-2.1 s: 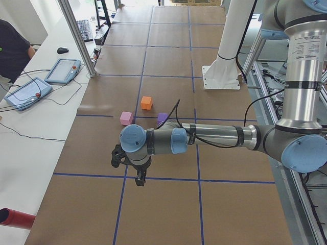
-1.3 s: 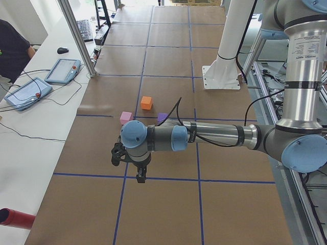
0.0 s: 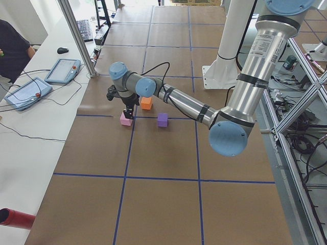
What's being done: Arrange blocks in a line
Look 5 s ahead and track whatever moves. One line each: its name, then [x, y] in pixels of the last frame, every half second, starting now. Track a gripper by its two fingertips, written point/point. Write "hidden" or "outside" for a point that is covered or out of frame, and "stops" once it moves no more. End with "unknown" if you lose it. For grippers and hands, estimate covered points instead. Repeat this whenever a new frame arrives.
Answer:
orange block: [147, 103] [147, 103] [147, 103] [147, 103] [147, 103] [147, 103] [145, 101] [143, 97] [141, 96] [141, 107] [141, 116]
black robot gripper: [129, 118]/[131, 111] [134, 112]/[136, 106] [138, 107]/[140, 101] [142, 103]/[143, 97] [142, 105]/[144, 99] [143, 106]/[145, 101] [143, 104]/[144, 99] [141, 100]/[142, 95] [139, 99]/[141, 94] [139, 110]/[141, 105] [139, 119]/[141, 113]

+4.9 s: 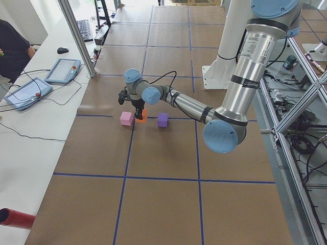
black robot gripper: [139, 119]/[141, 113] [139, 120]/[141, 114] [139, 121]/[141, 115] [140, 122]/[141, 116] [140, 123]/[142, 117] [140, 124]/[142, 117] [139, 123]/[140, 115] [135, 117]/[137, 110] [133, 122]/[134, 115] [131, 140]/[133, 133] [128, 156]/[130, 148]

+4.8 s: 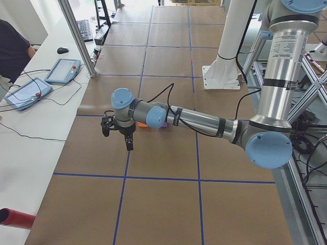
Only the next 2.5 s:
black robot gripper: [130, 150]/[132, 142] [127, 162]/[129, 154] [124, 174]/[126, 165] [121, 184]/[124, 175] [123, 185]/[126, 175] [129, 188]/[132, 179]

